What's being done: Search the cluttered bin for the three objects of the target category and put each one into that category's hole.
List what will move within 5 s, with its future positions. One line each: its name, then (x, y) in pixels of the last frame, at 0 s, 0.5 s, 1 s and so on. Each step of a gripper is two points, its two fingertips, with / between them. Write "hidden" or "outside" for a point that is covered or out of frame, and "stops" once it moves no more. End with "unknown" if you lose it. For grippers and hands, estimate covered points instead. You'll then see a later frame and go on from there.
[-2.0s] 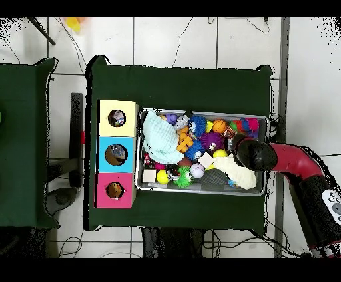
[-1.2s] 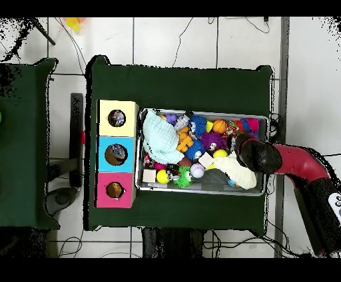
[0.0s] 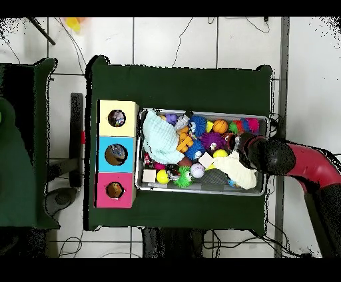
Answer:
gripper: (234, 137)/(235, 137) (227, 138)/(237, 137) (228, 135)/(238, 134) (227, 129)/(236, 128) (227, 128)/(227, 128) (232, 127)/(232, 127) (226, 127)/(236, 126) (225, 127)/(234, 126) (220, 126)/(230, 125) (225, 128)/(234, 127) (231, 130)/(241, 130)

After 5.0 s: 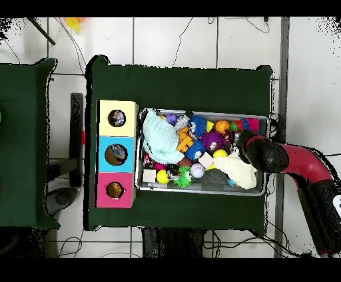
gripper: (231, 130)/(240, 130) (236, 130)/(236, 130) (236, 130)/(236, 130) (237, 136)/(237, 136) (239, 139)/(239, 139) (232, 142)/(242, 141) (227, 146)/(237, 144) (219, 149)/(229, 148) (223, 148)/(232, 147) (226, 146)/(236, 145) (227, 140)/(236, 139)

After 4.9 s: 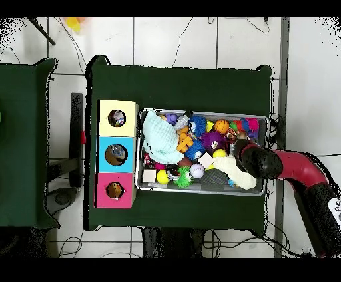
orange striped toy tiger: (232, 136) (232, 136) (232, 136) (231, 134) (233, 133) (230, 135) (224, 139) (209, 128) (213, 128) stops
gripper: (227, 141)/(236, 140) (226, 137)/(235, 137) (231, 137)/(231, 137) (232, 140)/(232, 140) (234, 141)/(234, 141) (230, 142)/(230, 142) (224, 147)/(224, 147) (224, 151)/(224, 151) (223, 153)/(223, 153) (218, 155)/(219, 154) (207, 161)/(219, 158)

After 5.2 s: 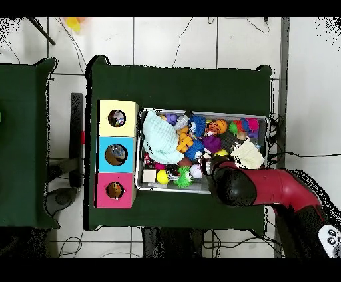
orange striped toy tiger: (213, 128) (213, 128) (213, 128) (213, 128) (213, 128) (214, 127) (213, 127) (213, 127) (213, 127) (210, 132) (191, 141)
gripper: (210, 156)/(221, 154) (215, 140)/(226, 139) (213, 135)/(223, 134) (213, 135)/(223, 134) (212, 132)/(222, 131) (214, 125)/(224, 124) (212, 125)/(222, 124) (218, 124)/(218, 124) (219, 124)/(219, 124) (219, 132)/(219, 132) (199, 142)/(199, 142)

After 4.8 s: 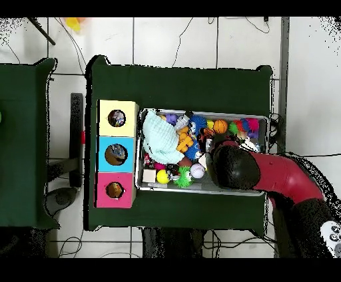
orange striped toy tiger: (207, 135) (174, 147) (137, 155) (139, 156) (139, 166) (136, 179) (128, 190) (122, 193) (118, 194) (120, 193) (121, 193)
gripper: (214, 135)/(214, 135) (178, 149)/(178, 149) (147, 155)/(147, 155) (146, 157)/(146, 157) (148, 167)/(148, 167) (143, 182)/(143, 182) (136, 192)/(136, 192) (128, 195)/(128, 195) (123, 198)/(123, 198) (128, 197)/(128, 197) (129, 195)/(129, 195)

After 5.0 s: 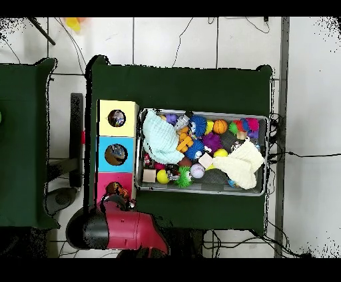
orange striped toy tiger: (121, 193) (117, 194) (108, 188) (115, 179) (126, 172) (124, 172) (112, 176) (113, 178) (119, 180) (119, 181) (117, 184)
gripper: (129, 195)/(129, 195) (126, 195)/(126, 195) (111, 192)/(111, 192) (120, 183)/(120, 183) (138, 173)/(138, 173) (133, 174)/(133, 174) (118, 180)/(118, 180) (119, 181)/(119, 181) (127, 183)/(127, 183) (125, 183)/(125, 183) (124, 186)/(124, 186)

